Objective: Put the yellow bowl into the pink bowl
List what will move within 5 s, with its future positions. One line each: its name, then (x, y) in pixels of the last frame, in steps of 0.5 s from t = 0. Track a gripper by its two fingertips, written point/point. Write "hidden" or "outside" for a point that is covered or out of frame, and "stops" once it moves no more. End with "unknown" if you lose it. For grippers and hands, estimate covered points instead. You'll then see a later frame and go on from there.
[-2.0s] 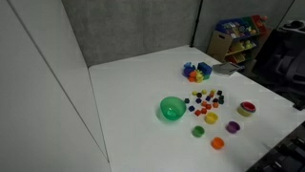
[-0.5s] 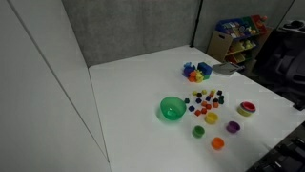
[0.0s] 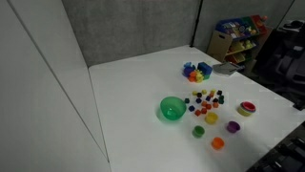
gripper: outside/(297, 58) (279, 69)/(264, 77) (255, 88)/(241, 95) (240, 98)/(226, 103) (236, 97)/(222, 102) (229, 101)/(215, 104) (228, 108)/(214, 110) (228, 113)/(215, 116) (226, 115)/(214, 118) (220, 118)/(216, 119) (218, 113)/(217, 113)

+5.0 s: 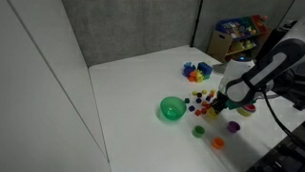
small yellow bowl: (213, 113) (218, 103) (229, 97) (240, 98) (250, 99) (254, 100) (253, 103) (250, 104) stops
gripper: (218, 113)/(217, 113) (223, 104)/(221, 104) (235, 98)/(234, 98) (246, 94)/(245, 94) (257, 97)/(255, 97) (260, 103)/(259, 103) (257, 103)/(256, 104) (256, 103)/(253, 104) (258, 99)/(247, 100) (255, 99)/(243, 100) (254, 103)/(242, 105)

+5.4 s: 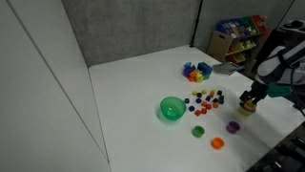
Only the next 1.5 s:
gripper: (254, 104)/(242, 106) (255, 102)/(243, 103) (253, 98)/(241, 100) (256, 87)/(243, 91)

